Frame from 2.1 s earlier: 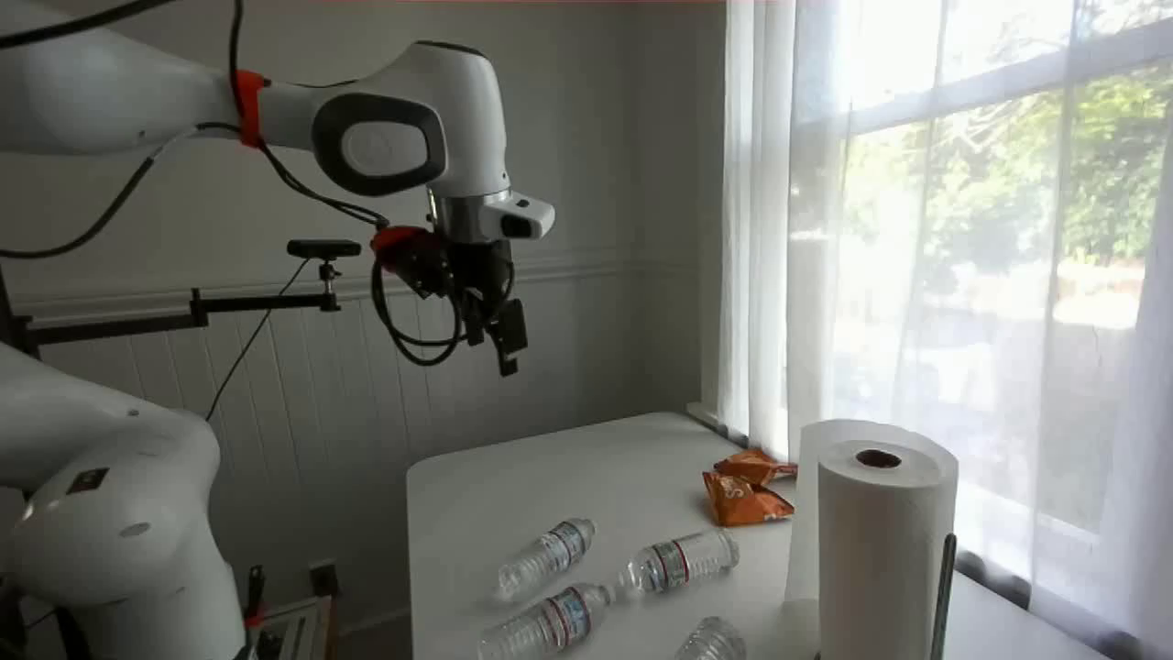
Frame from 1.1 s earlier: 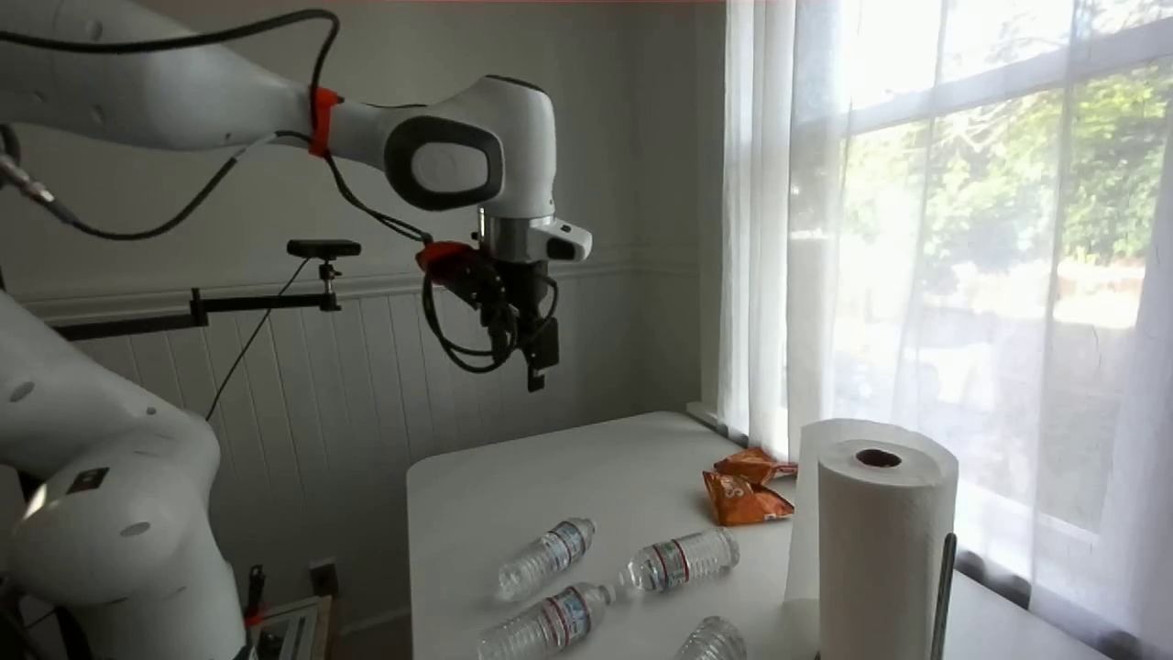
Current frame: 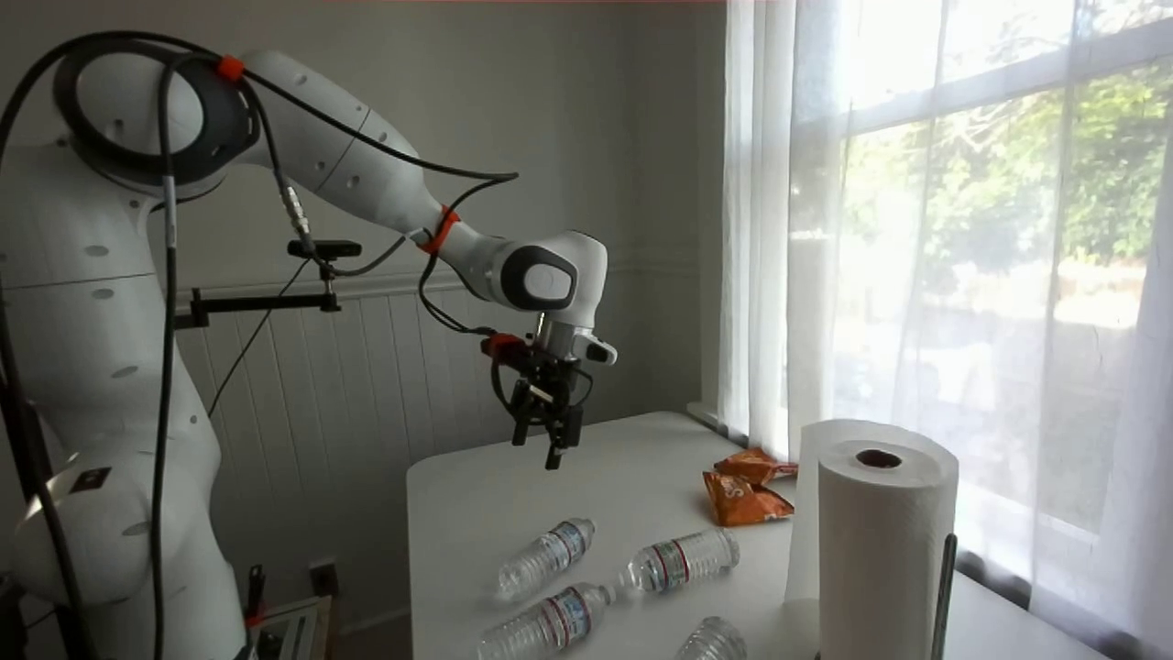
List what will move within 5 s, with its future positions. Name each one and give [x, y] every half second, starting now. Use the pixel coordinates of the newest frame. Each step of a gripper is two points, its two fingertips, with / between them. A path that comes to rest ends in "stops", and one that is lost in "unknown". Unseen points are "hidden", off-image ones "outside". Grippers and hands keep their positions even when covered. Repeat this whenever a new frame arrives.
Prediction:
clear plastic water bottle: [546, 557] [546, 557] [546, 557] [546, 557] [546, 557] [546, 557] [546, 557] [546, 557] [546, 557] [549, 556] [561, 534]
gripper: [551, 468]/[520, 446] [549, 485]/[517, 462] [565, 508]/[530, 486] [575, 526]/[539, 504] [584, 533]/[548, 511] [591, 543]/[554, 523] [591, 553]/[553, 532] [585, 552]/[552, 533] [587, 556]/[552, 534] [580, 557]/[556, 542] [585, 549]/[565, 537]

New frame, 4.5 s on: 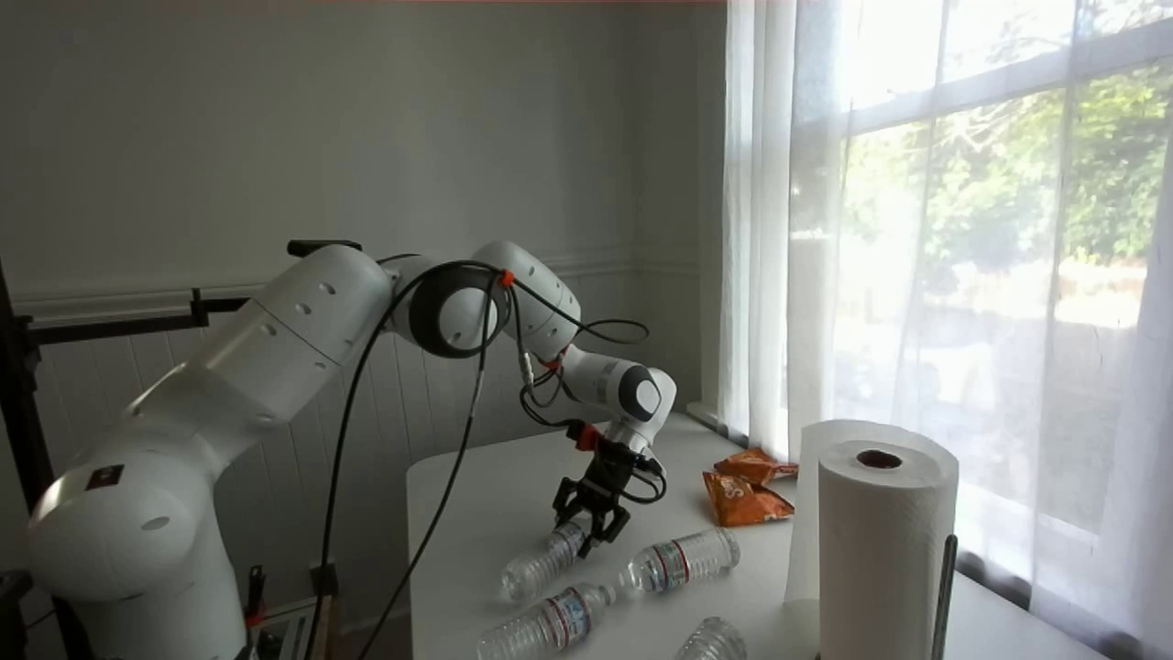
clear plastic water bottle: [548, 557] [560, 536] [572, 514] [583, 497] [594, 499] [607, 501] stops
gripper: [580, 557]/[556, 542] [584, 551]/[564, 538] [603, 512]/[584, 503] [607, 484]/[590, 477] [612, 483]/[596, 475] [625, 484]/[610, 476] [632, 482]/[617, 473] [633, 482]/[617, 474] [632, 483]/[617, 474] [631, 489]/[609, 475] [627, 494]/[599, 475]

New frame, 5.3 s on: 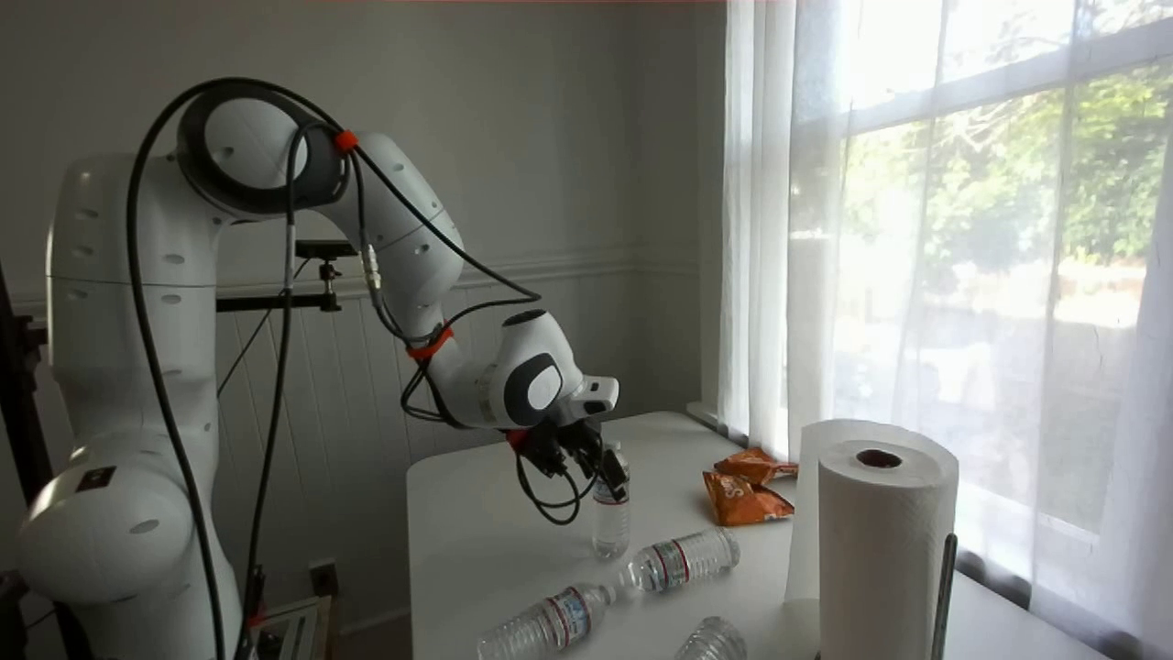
gripper: [618, 495]/[592, 475] [619, 490]/[595, 469] [624, 484]/[600, 462] [621, 485]/[596, 462] [617, 462]/[591, 441] [607, 449]/[583, 428] [577, 475]/[556, 451] [569, 541]/[545, 507] [581, 595]/[552, 556] [592, 621]/[559, 580] [593, 628]/[564, 593]

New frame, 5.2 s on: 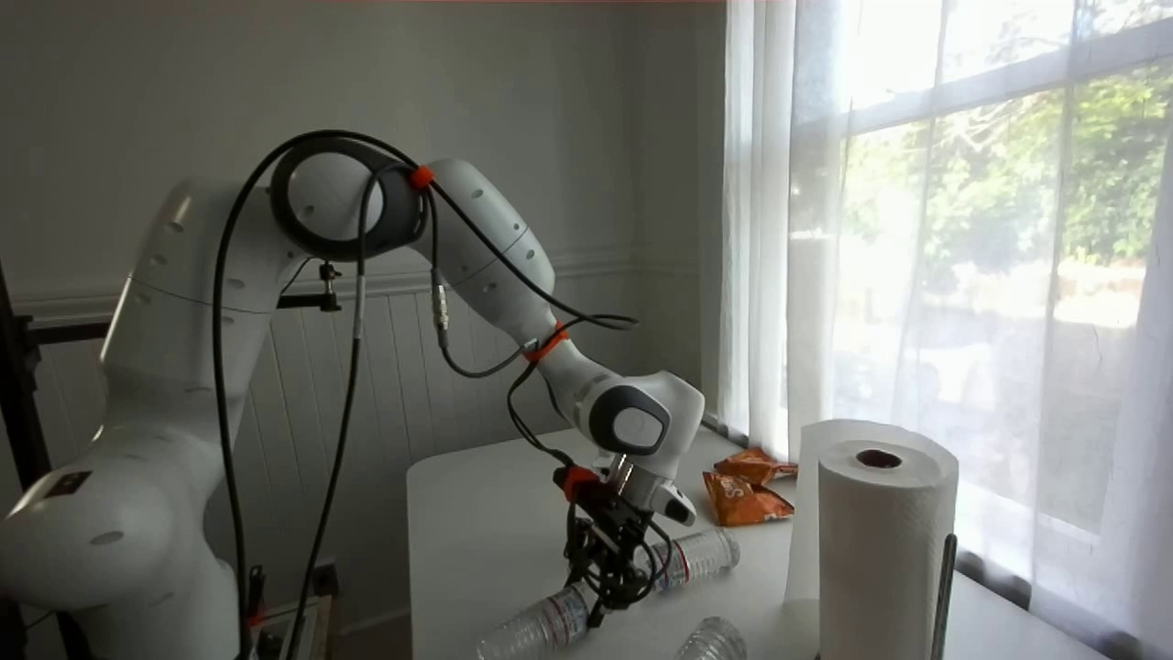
clear plastic water bottle: [546, 625] [551, 622] [552, 600] [558, 573] [567, 564] [576, 561] [598, 563] [603, 566] [603, 574] [613, 574] [619, 575]
gripper: [592, 626]/[569, 598] [594, 621]/[577, 600] [594, 598]/[579, 579] [600, 561]/[589, 547] [599, 549]/[595, 535] [603, 539]/[603, 527] [620, 535]/[622, 521] [624, 534]/[627, 519] [622, 547]/[625, 533] [630, 539]/[633, 526] [630, 540]/[633, 526]

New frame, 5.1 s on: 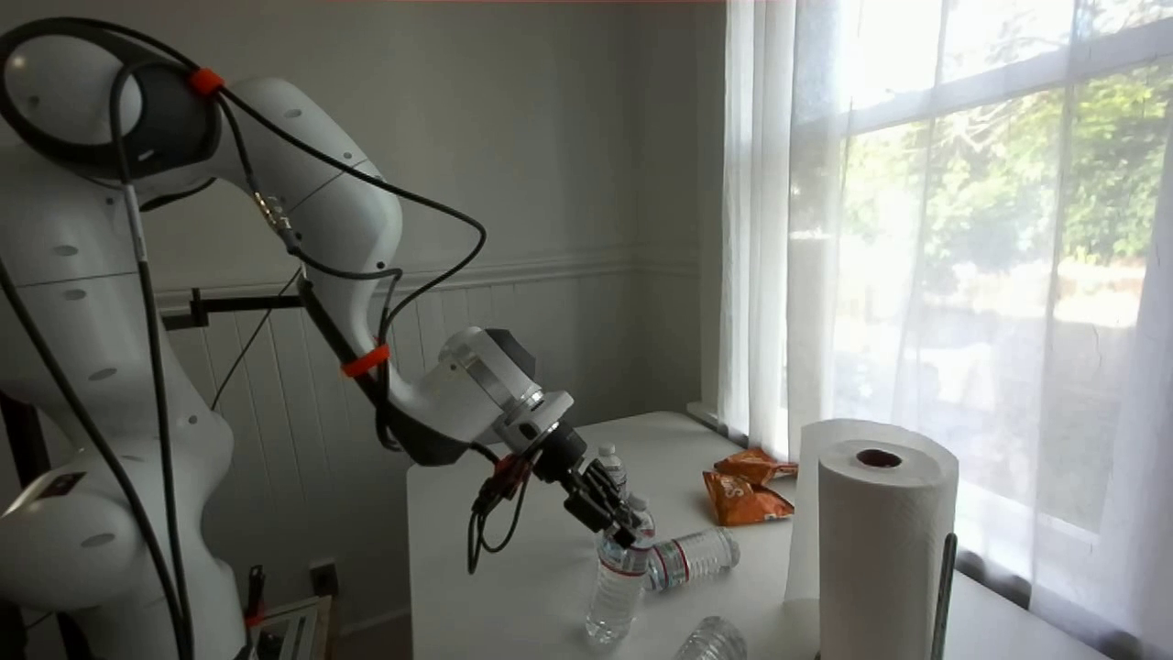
gripper: [629, 540]/[632, 526] [627, 541]/[630, 526] [622, 541]/[626, 525] [609, 559]/[621, 527] [614, 552]/[627, 518] [617, 541]/[630, 504] [622, 525]/[638, 490] [639, 497]/[650, 470] [656, 512]/[652, 490] [686, 514]/[663, 499] [694, 540]/[659, 522]

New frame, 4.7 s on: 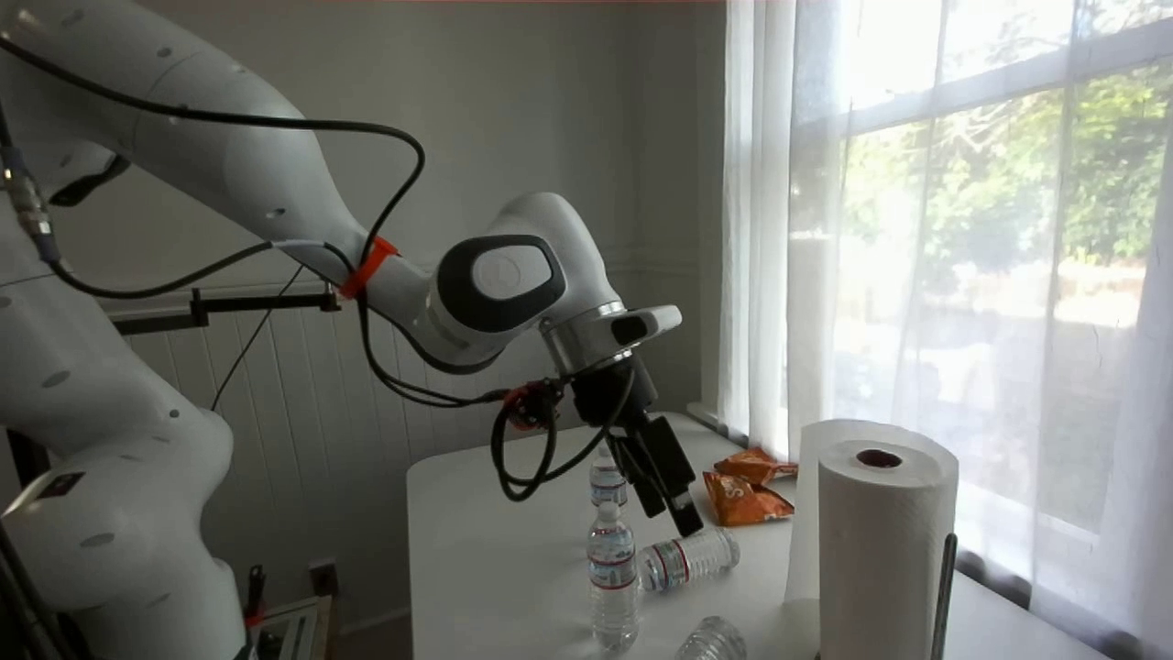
gripper: [693, 530]/[660, 513] [694, 539]/[659, 521] [691, 548]/[654, 528] [690, 604]/[640, 573] outside/[617, 631] outside outside outside outside outside outside

